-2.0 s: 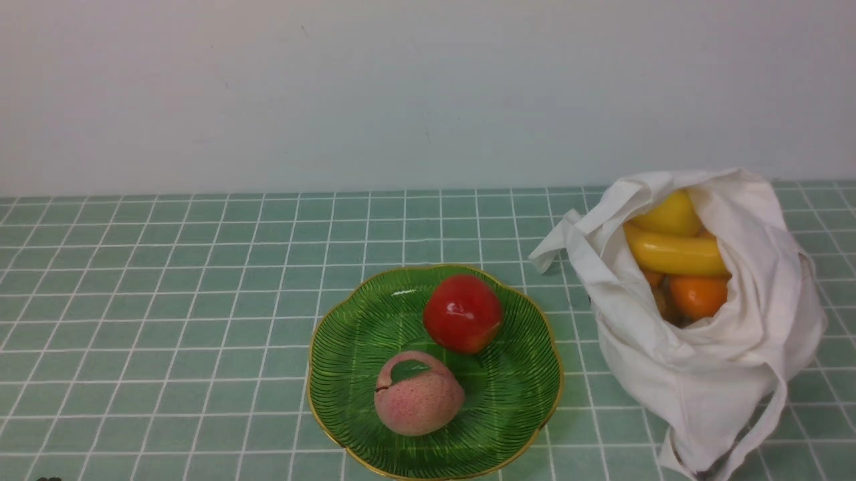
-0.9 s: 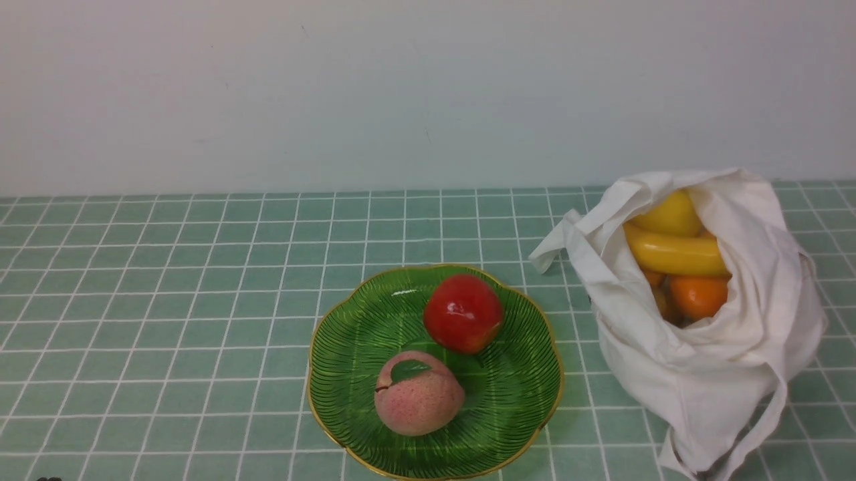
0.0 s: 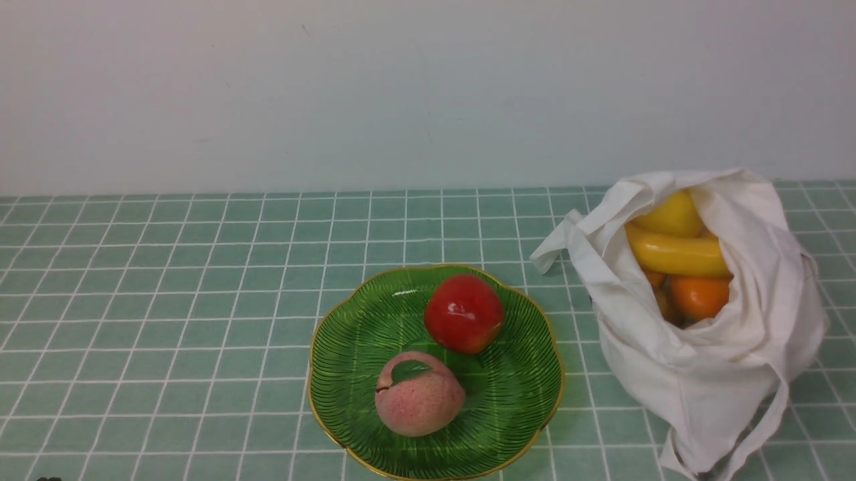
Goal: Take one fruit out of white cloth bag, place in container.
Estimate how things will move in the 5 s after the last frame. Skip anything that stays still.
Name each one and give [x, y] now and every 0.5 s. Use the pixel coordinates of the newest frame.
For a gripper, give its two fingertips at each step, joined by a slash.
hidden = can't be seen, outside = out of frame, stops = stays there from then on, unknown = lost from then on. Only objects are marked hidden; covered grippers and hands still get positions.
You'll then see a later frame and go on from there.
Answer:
yellow banana: [682, 253] [682, 253] [682, 253] [685, 254] [706, 253] [686, 232] [765, 227] [758, 224] [723, 238] [576, 322] [428, 406]
white cloth bag: [701, 315] [701, 315] [701, 315] [703, 317] [722, 323] [706, 313] [752, 305] [760, 325] [766, 340] stops
robot's right gripper: outside outside [707, 250]/[708, 247] [656, 260]/[678, 223] [681, 258]/[707, 235] [648, 240]/[676, 221] [739, 230]/[775, 213] [711, 299]/[740, 286] [675, 168]/[704, 157] [456, 214]/[477, 203] [351, 427]/[368, 397]

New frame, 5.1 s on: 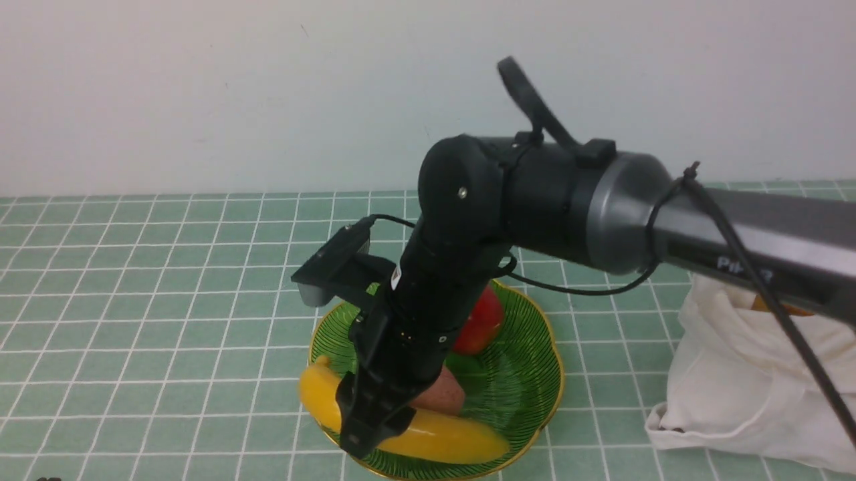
yellow banana: [399, 422] [420, 417] [421, 408] stops
pink peach: [419, 394] [422, 379] [424, 361] stops
robot's right gripper: [355, 441]/[371, 411] [367, 439]/[391, 399] [353, 328]/[378, 299] [615, 30]/[615, 30] outside outside outside outside outside outside outside

